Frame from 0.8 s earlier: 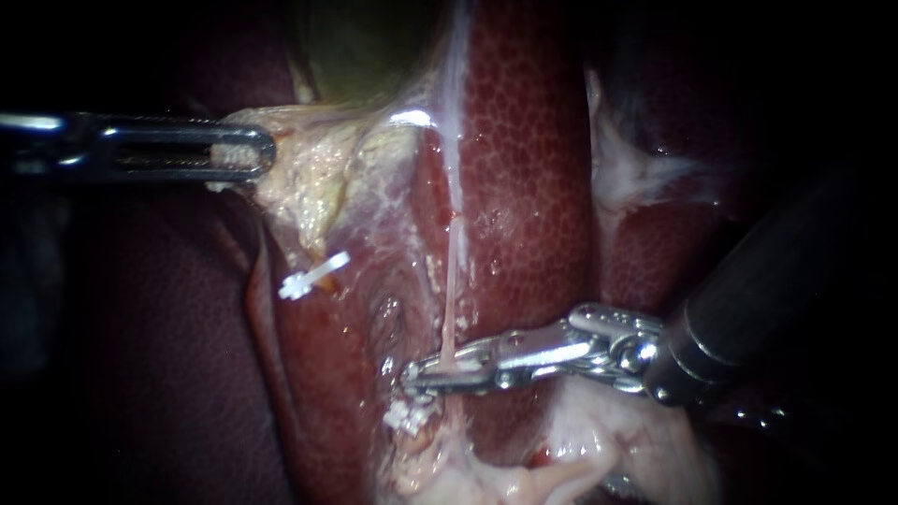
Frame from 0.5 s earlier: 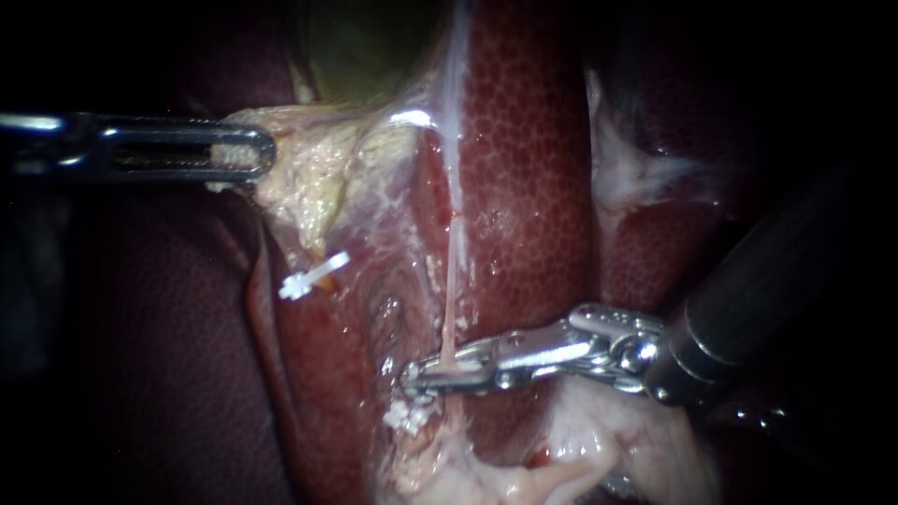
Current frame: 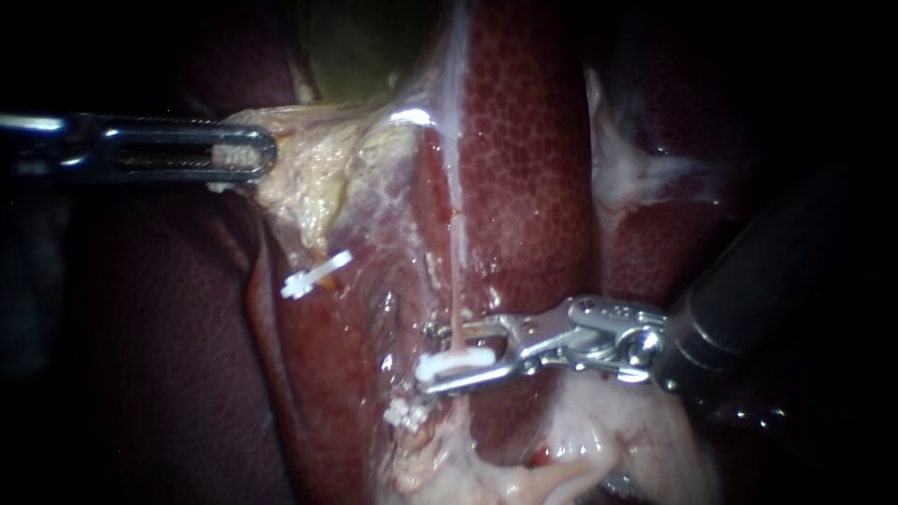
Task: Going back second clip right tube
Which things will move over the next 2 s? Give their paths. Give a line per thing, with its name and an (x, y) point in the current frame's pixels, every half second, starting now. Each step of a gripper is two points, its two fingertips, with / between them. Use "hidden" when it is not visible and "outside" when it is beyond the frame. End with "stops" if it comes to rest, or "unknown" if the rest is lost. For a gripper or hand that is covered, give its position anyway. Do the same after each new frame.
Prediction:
green gallbladder with pale neck tissue: (344, 112) (344, 112) (348, 114) (363, 119) (375, 121)
left gripper: (276, 150)/(272, 160) (276, 152)/(271, 162) (285, 157)/(280, 167) (324, 170)/(320, 179) (362, 181)/(358, 189)
right gripper: (425, 331)/(422, 390) (480, 291)/(482, 358) (523, 260)/(529, 337) (537, 251)/(546, 334) (539, 251)/(547, 334)

